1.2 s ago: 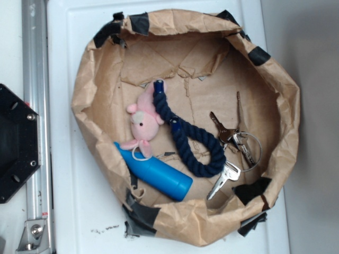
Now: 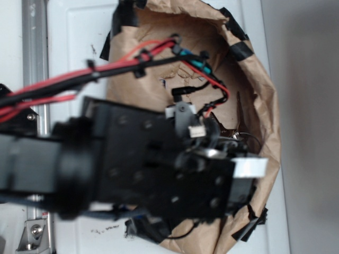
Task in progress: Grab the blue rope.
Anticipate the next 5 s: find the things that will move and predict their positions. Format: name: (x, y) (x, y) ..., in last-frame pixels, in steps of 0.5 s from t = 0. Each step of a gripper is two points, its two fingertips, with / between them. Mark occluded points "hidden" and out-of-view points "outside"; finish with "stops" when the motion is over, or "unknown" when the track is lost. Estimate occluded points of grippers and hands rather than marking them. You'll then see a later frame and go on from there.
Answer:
dark blue rope: (190, 134) (190, 134) (190, 134) (190, 134) (190, 134) hidden hidden hidden (194, 127) hidden hidden
black robot gripper: (191, 124)/(180, 185) (171, 100)/(172, 163) (180, 104)/(183, 163) (197, 114)/(198, 169) (202, 126)/(195, 174) (201, 133)/(196, 164) (200, 138)/(197, 154) (200, 137)/(197, 152) (196, 128)/(193, 144) (184, 112)/(181, 128) (177, 110)/(174, 126)

